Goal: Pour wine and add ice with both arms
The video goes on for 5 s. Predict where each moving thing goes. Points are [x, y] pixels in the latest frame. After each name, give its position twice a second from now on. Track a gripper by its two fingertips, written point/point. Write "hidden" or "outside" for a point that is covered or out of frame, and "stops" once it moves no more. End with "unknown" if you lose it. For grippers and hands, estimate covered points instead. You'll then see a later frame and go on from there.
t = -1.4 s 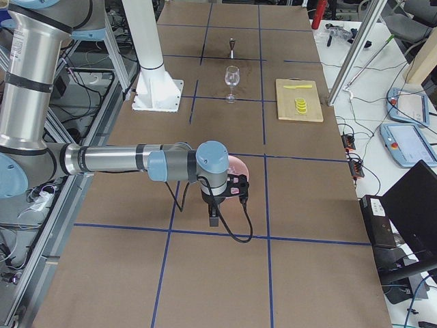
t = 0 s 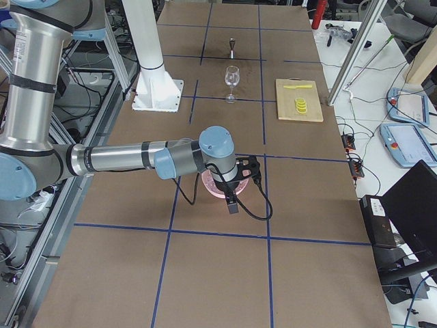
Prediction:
robot's left gripper: outside outside outside [255, 2]/[249, 7] [249, 15]/[244, 20] [241, 26]/[237, 32] [236, 31]/[233, 38] [234, 38]/[231, 45] [233, 44]/[230, 51] [233, 47]/[230, 55] [233, 51]/[232, 55]

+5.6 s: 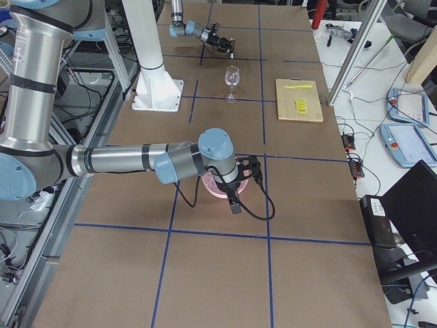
steel jigger: [232, 49] [232, 49] [232, 49] [232, 48] [232, 47] [232, 47] [232, 47] [231, 49] [232, 53] [232, 57] [234, 57]
robot's left gripper: [233, 51]/[232, 55] [234, 51]/[232, 54] [234, 51]/[232, 54] [234, 51]/[233, 53] [234, 51]/[233, 52] [234, 47]/[233, 49] [234, 49]/[233, 51] [234, 53]/[232, 55] [234, 58]/[233, 60] [235, 61]/[233, 64] [237, 62]/[235, 64]

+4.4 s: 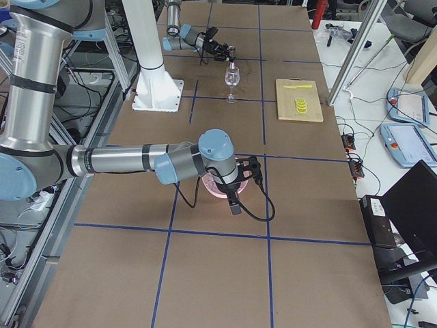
steel jigger: [232, 57] [234, 57] [236, 57] [237, 56] [238, 54] [239, 53] [239, 52] [240, 50] [241, 46] [242, 42] [240, 36]
robot's left gripper: [235, 61]/[233, 63] [236, 62]/[235, 65] [240, 60]/[238, 63] [242, 59]/[241, 63] [243, 57]/[242, 61] [243, 56]/[242, 59] [244, 54]/[243, 57] [244, 53]/[243, 56] [244, 52]/[243, 55] [245, 43]/[244, 46] [244, 38]/[243, 42]

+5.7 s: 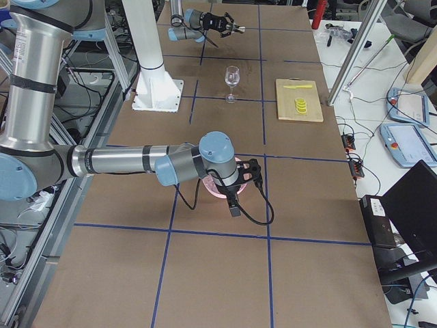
steel jigger: [236, 28] [231, 26] [229, 29] [229, 34] [229, 40] [232, 40] [235, 39] [235, 42] [234, 44] stops
robot's left gripper: [239, 30]/[238, 34] [234, 26]/[233, 30] [229, 33]/[227, 35] [227, 39]/[225, 40] [228, 46]/[227, 47] [234, 43]/[233, 45] [237, 43]/[236, 44] [237, 45]/[236, 47] [237, 48]/[236, 50] stops

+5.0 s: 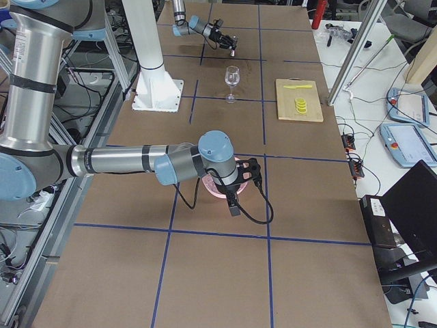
robot's left gripper: [235, 50]/[234, 52] [234, 52]/[233, 53] [233, 52]/[232, 54] [233, 51]/[231, 55] [234, 47]/[230, 54] [236, 42]/[231, 49] [245, 33]/[240, 40] [261, 18]/[256, 27] [267, 4]/[262, 13] outside/[256, 0] outside

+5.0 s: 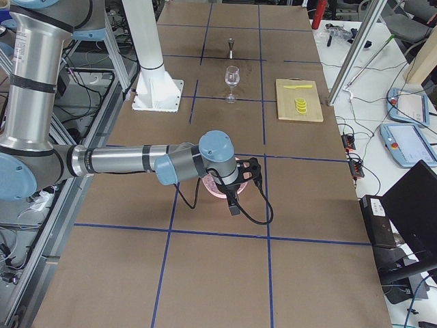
clear ice cube: hidden hidden [222, 184] [222, 184] [222, 184] [222, 183] [223, 175] [224, 166] [227, 149] [233, 112] [238, 85]
robot's right gripper: [232, 188]/[237, 211] [233, 180]/[237, 203] [234, 159]/[238, 179] [233, 157]/[234, 175] [233, 168]/[231, 183] [228, 173]/[226, 185] [225, 175]/[225, 184] [226, 167]/[225, 172] [231, 142]/[232, 147] [241, 103]/[242, 107] [237, 74]/[237, 78]

